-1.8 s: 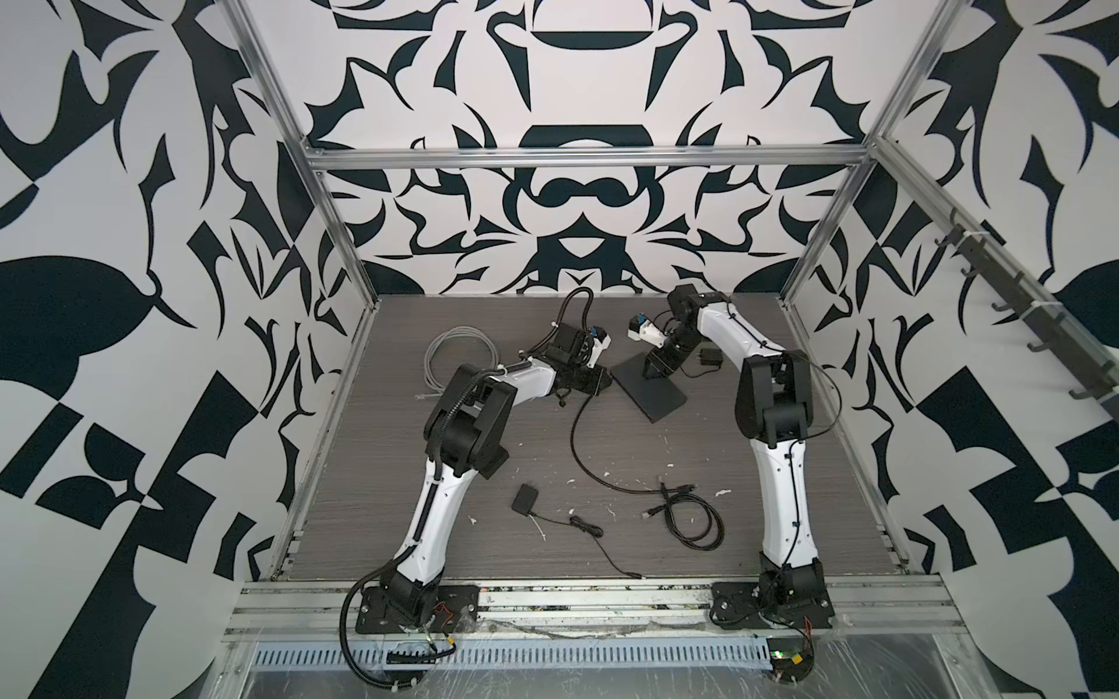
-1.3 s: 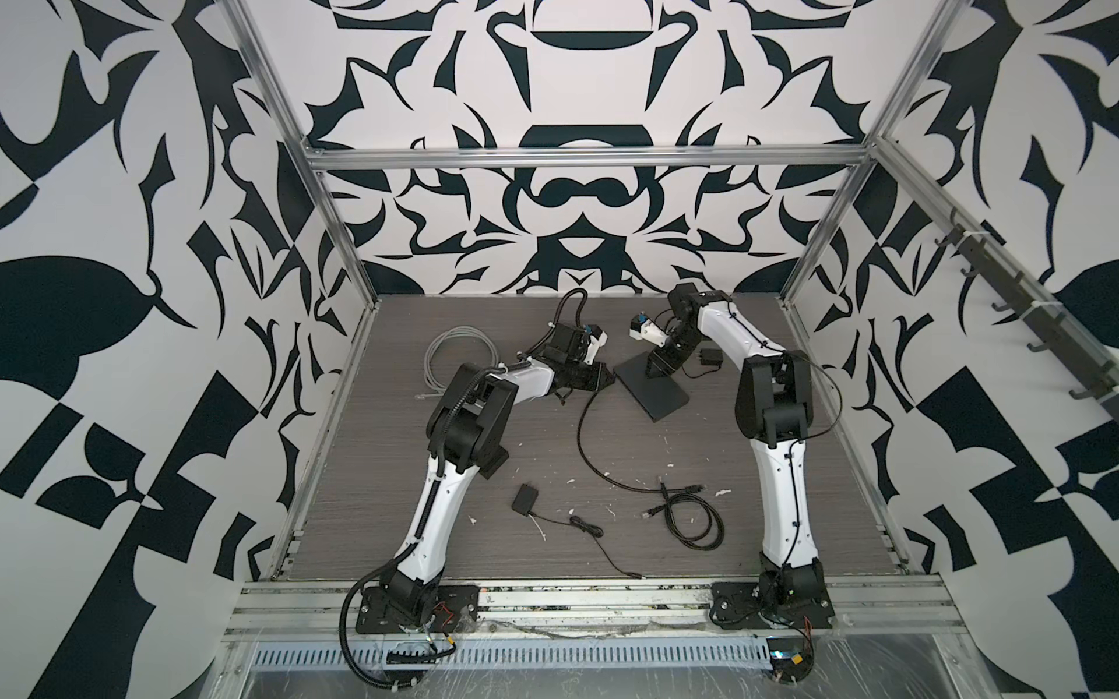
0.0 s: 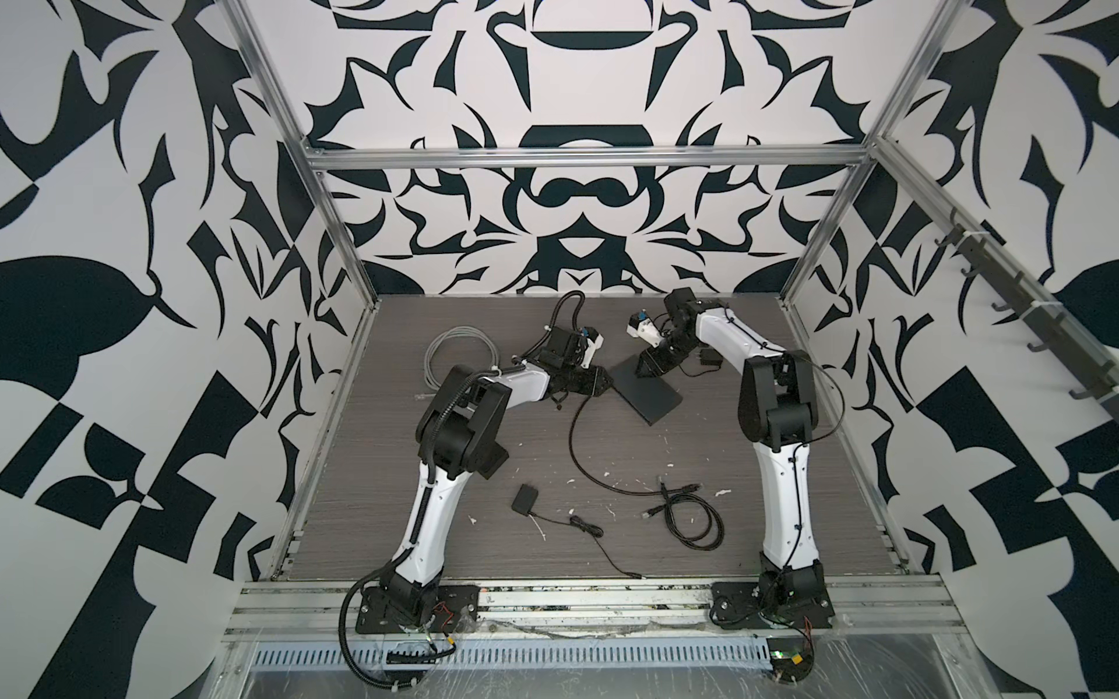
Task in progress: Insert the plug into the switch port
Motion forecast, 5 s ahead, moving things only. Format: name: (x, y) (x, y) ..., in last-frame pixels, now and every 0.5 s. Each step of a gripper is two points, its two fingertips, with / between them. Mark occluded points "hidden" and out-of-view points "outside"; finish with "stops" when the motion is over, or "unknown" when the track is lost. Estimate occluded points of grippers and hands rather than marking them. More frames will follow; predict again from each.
robot's left gripper: (600, 381)/(613, 383) (587, 381)/(601, 387) (583, 391)/(592, 395) (588, 395)/(592, 397) (590, 393)/(599, 399) (587, 399)/(592, 402) (589, 400)/(590, 401) (592, 398)/(594, 398) (594, 391)/(598, 392) (589, 374)/(603, 379) (617, 380)/(636, 384)
robot's right gripper: (637, 378)/(647, 371) (627, 382)/(637, 376) (627, 382)/(637, 376) (627, 382)/(637, 376) (627, 382)/(636, 377) (627, 382)/(636, 377) (627, 384)/(635, 378) (629, 385)/(637, 377) (634, 381)/(643, 374) (638, 365)/(653, 360) (664, 361)/(683, 360)

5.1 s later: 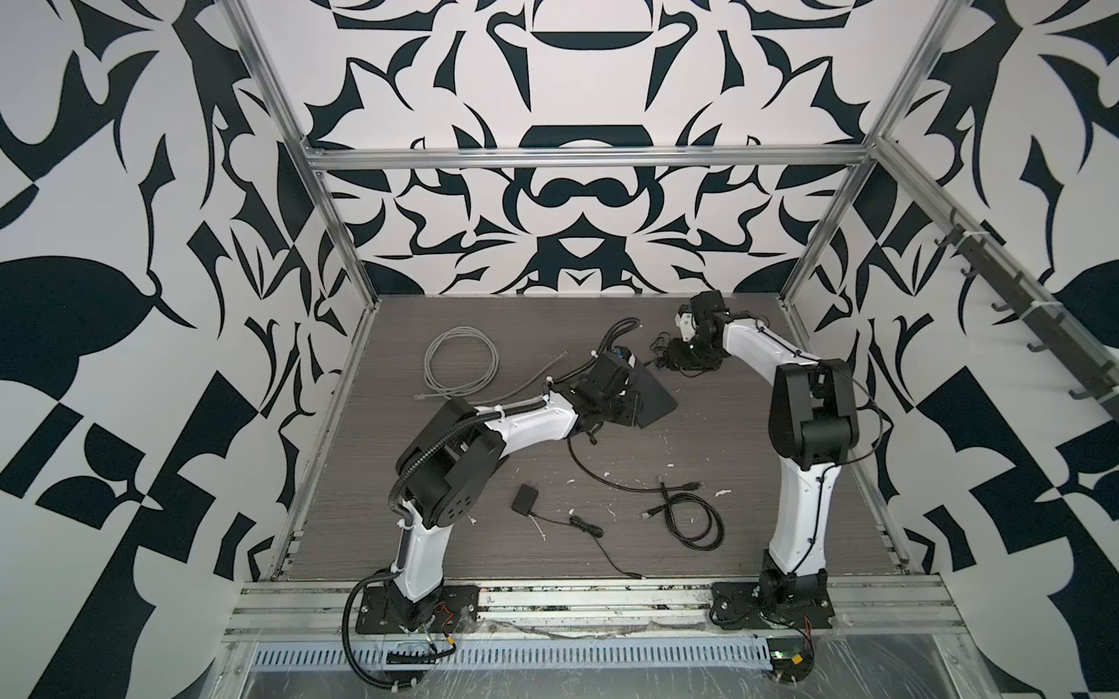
black ethernet cable: (654, 491) (654, 491) (654, 491) (654, 491) (653, 490) (651, 489) (650, 489) (649, 489) (639, 477) (624, 462) (608, 456)
robot's left gripper: (621, 400)/(641, 403) (581, 408)/(603, 409) (560, 421)/(583, 421) (560, 419)/(583, 419) (560, 421)/(583, 421) (563, 420)/(586, 421) (567, 419)/(590, 421) (569, 421)/(591, 423) (572, 417)/(594, 419) (580, 413)/(601, 415) (588, 413)/(603, 413)
robot's right gripper: (666, 365)/(685, 365) (656, 420)/(674, 420) (657, 466)/(673, 466) (666, 493)/(682, 492) (664, 499)/(672, 499) (651, 474)/(655, 473) (664, 505)/(683, 504) (659, 515)/(668, 514) (649, 499)/(652, 499) (619, 463)/(622, 463) (602, 445)/(606, 444)

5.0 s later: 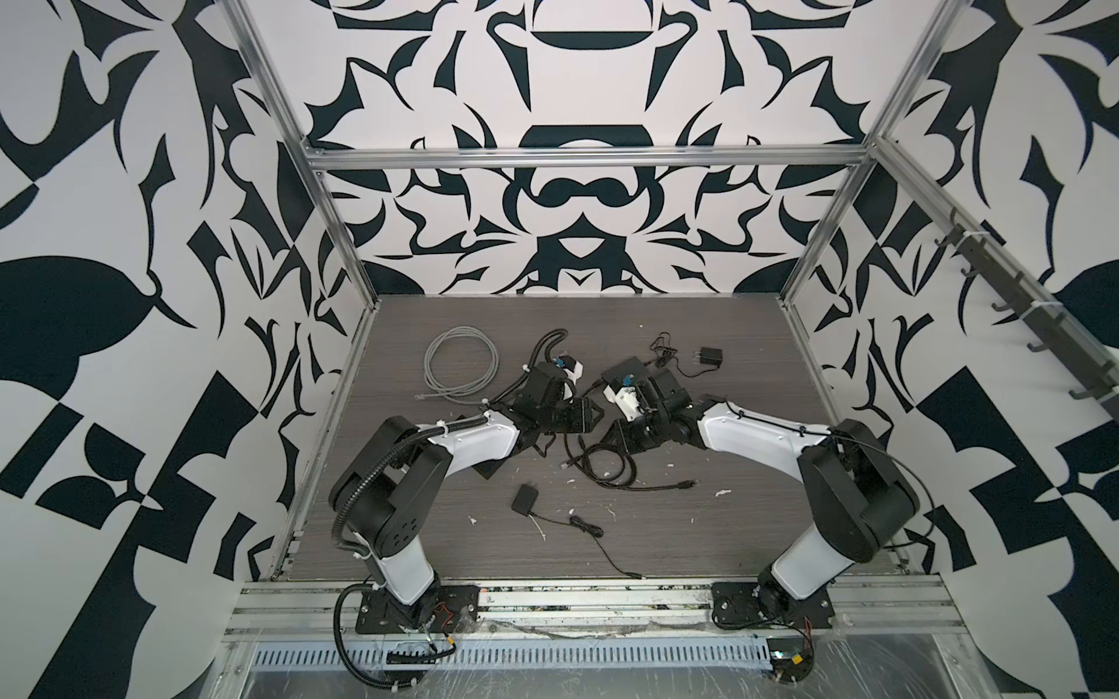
robot's left gripper: (588, 413)/(603, 413) (542, 408)/(562, 403) (516, 416)/(537, 411) (515, 419)/(535, 413) (521, 419)/(541, 414) (571, 406)/(587, 406) (542, 397)/(561, 394) (537, 403)/(555, 401) (537, 404)/(555, 401) (539, 405)/(557, 402) (572, 396)/(588, 395)
robot's right gripper: (602, 445)/(606, 444) (587, 424)/(600, 421) (576, 435)/(592, 427) (574, 438)/(588, 430) (579, 432)/(584, 429) (596, 393)/(601, 392) (584, 417)/(603, 411) (587, 421)/(601, 415) (589, 421)/(597, 417) (590, 419)/(591, 418) (594, 385)/(596, 385)

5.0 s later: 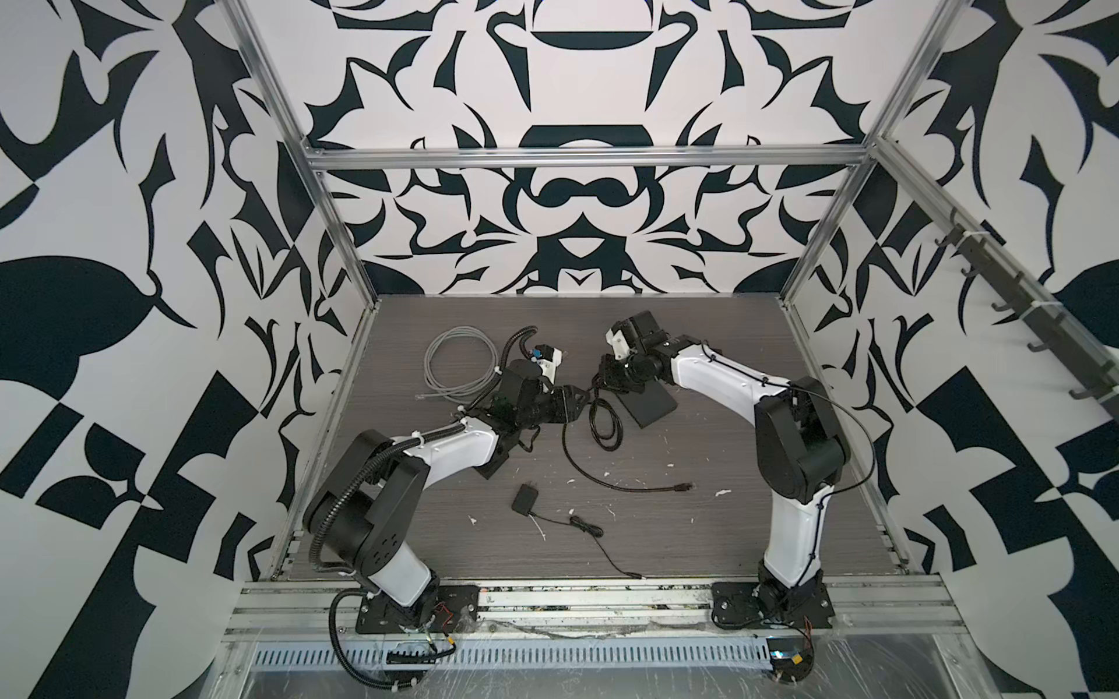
robot's left gripper: (572, 396)/(588, 395) (582, 390)/(597, 390) (589, 388)/(594, 388) (586, 408)/(590, 410) (595, 412)/(598, 415) (601, 413)/(604, 416) (601, 414)/(604, 418) (602, 412)/(605, 416) (601, 410)/(605, 415) (590, 378)/(604, 388) (606, 376)/(614, 384)
robot's right gripper: (594, 385)/(596, 385) (585, 381)/(586, 381) (586, 377)/(587, 377) (605, 377)/(612, 381) (604, 395)/(611, 400) (612, 387)/(618, 393) (610, 387)/(614, 394) stops

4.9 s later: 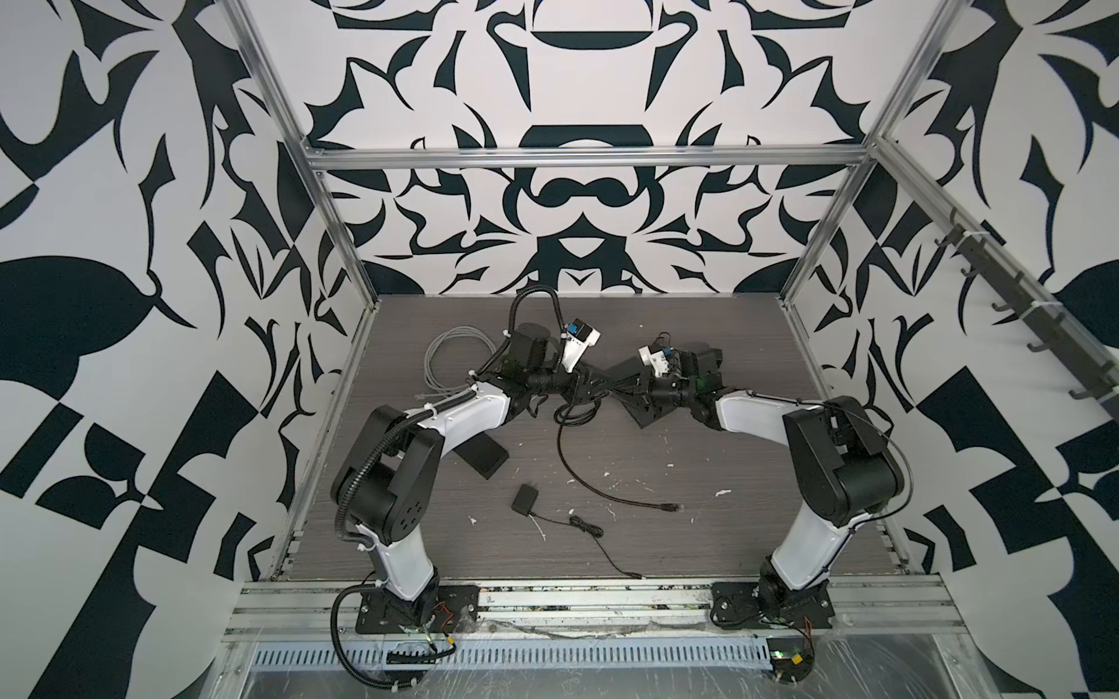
robot's left gripper: (602, 372)/(611, 380) (612, 382)/(618, 390) (604, 394)/(611, 401) (609, 394)/(615, 400) (614, 396)/(616, 399) (608, 393)/(611, 396) (586, 390)/(589, 394) (600, 410)/(602, 413) (612, 410)/(614, 413) stops
robot's right gripper: (608, 392)/(609, 392) (613, 391)/(613, 391) (617, 392)/(617, 392) (617, 393)/(617, 393) (619, 392)/(619, 392) (633, 387)/(638, 392) (648, 389)/(654, 394) (656, 366)/(665, 369) (648, 372)/(662, 374) stops

